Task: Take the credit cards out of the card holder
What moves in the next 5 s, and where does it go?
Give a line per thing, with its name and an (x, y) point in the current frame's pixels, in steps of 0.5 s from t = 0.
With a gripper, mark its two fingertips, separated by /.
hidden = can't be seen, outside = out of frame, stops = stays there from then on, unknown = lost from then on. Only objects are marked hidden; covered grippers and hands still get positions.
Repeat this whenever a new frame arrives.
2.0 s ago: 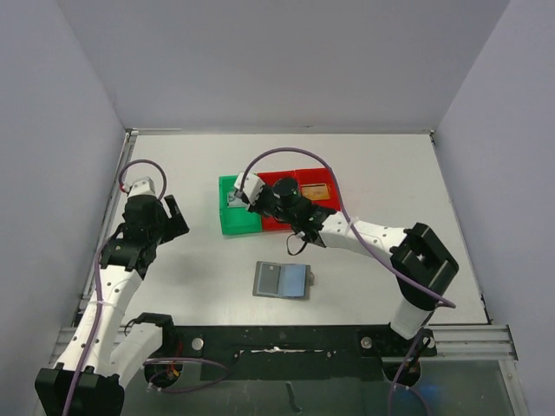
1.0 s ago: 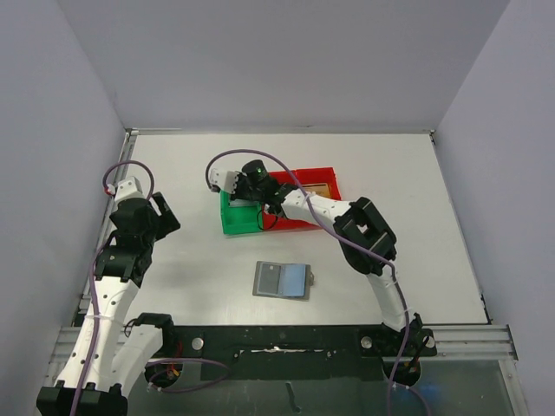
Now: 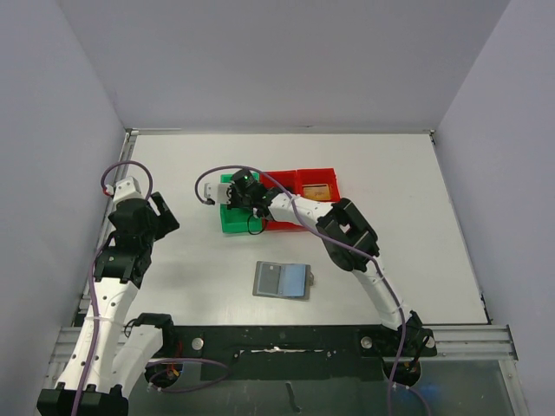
robot's right gripper: (239, 190)/(239, 189) (237, 195)/(237, 189) (234, 186)/(237, 182) (232, 195)/(234, 194) (236, 205)/(237, 205) (238, 209)/(240, 208) (236, 210)/(238, 209) (241, 204)/(243, 204) (249, 197)/(253, 195) (245, 200)/(251, 197) (239, 194)/(255, 188)

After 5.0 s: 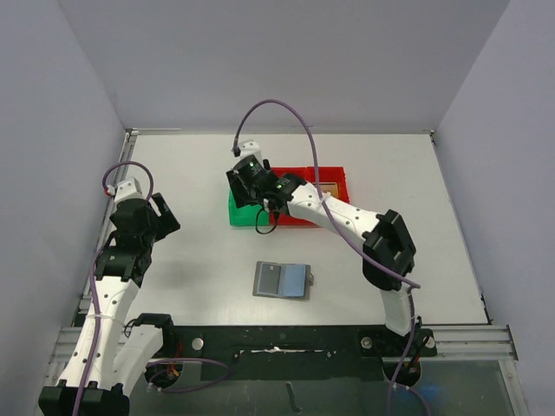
robot's left gripper: (148, 226)/(171, 215) (150, 226)/(173, 216) (151, 227)/(174, 217) (151, 227)/(174, 217) (178, 229)/(196, 221) (236, 262)/(247, 258) (249, 278)/(258, 276) (248, 278)/(256, 276) (248, 281)/(256, 279) (241, 276)/(252, 273) (253, 275)/(262, 273)
robot's right gripper: (239, 196)/(256, 190) (248, 264)/(269, 260) (256, 270)/(277, 269) (261, 271)/(276, 272) stops

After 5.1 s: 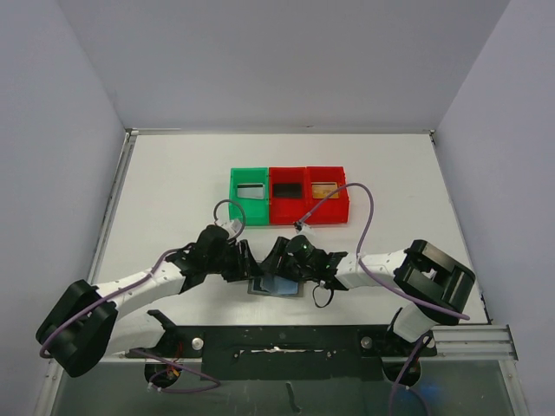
robot's left gripper: (256, 276)/(264, 274) (265, 284)/(272, 283) (275, 281)/(281, 280) (279, 271)/(286, 272) (269, 275)/(276, 274) (271, 277)/(279, 277) (273, 277)/(281, 276) (276, 279)/(282, 278) (280, 281)/(281, 281) (278, 280)/(278, 280) (274, 278)/(274, 278)
robot's right gripper: (261, 267)/(272, 272) (261, 267)/(273, 271) (271, 258)/(288, 265) (291, 261)/(300, 266) (288, 277)/(293, 278) (287, 276)/(291, 278) (290, 278)/(295, 281) stops

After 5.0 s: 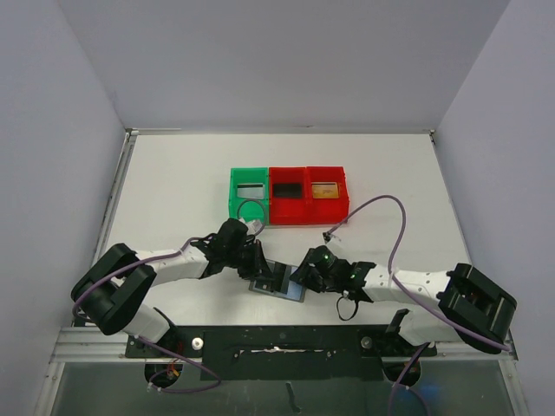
black credit card: (277, 277) (277, 277) (281, 276) (280, 275) (269, 266) (253, 253) (249, 250) (248, 246) (261, 237) (264, 238) (265, 236)
robot's left gripper: (274, 278)/(274, 278) (274, 278)/(274, 278) (279, 275)/(280, 274) (279, 278)/(279, 278) (274, 267)/(274, 267) (252, 256)/(252, 256) (248, 253)/(248, 253) (246, 250)/(246, 250) (258, 240)/(258, 240) stops
robot's right gripper: (292, 278)/(297, 280) (287, 276)/(292, 278) (285, 276)/(289, 279) (285, 276)/(290, 278) (288, 270)/(295, 273) (274, 268)/(280, 270) (265, 262)/(282, 264) (280, 232)/(302, 239) (283, 223)/(293, 229) (270, 230)/(273, 232) (269, 235)/(270, 236)

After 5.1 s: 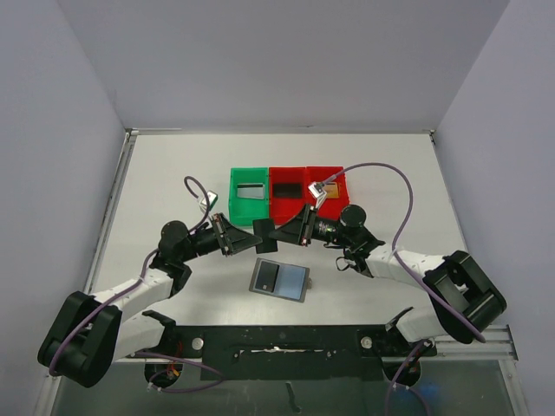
black credit card: (265, 236) (265, 236) (276, 227) (292, 203) hidden hidden hidden hidden hidden hidden (286, 190)
robot's left gripper: (262, 240)/(262, 240) (262, 239)/(262, 239) (242, 225)/(254, 222) (187, 214)/(209, 212) (177, 221)/(200, 218) stops
robot's right gripper: (269, 235)/(270, 235) (268, 235)/(268, 235) (281, 226)/(281, 226) (297, 198)/(297, 198) (293, 192)/(293, 192) (289, 187)/(289, 187) (286, 174)/(286, 174) (287, 180)/(287, 180) (288, 182)/(288, 181) (289, 189)/(289, 184) (289, 187)/(291, 177)

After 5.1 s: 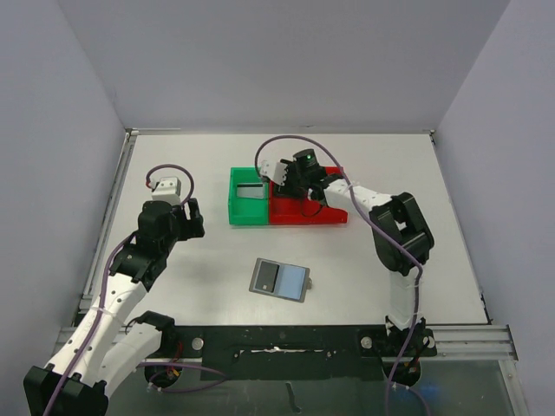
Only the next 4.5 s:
robot's left gripper: (177, 218)/(201, 217) (180, 219)/(203, 219) (183, 221)/(206, 221) (187, 224)/(209, 224) (210, 234)/(230, 236) (244, 251)/(258, 251) (251, 268)/(261, 268) (253, 271)/(261, 272) (258, 276)/(261, 276) (258, 282)/(258, 282)
robot's right gripper: (289, 184)/(292, 173) (297, 169)/(317, 159) (284, 225)/(301, 225) (263, 270)/(276, 272) (265, 272)/(275, 276) (267, 270)/(277, 274) (269, 275)/(277, 277) stops

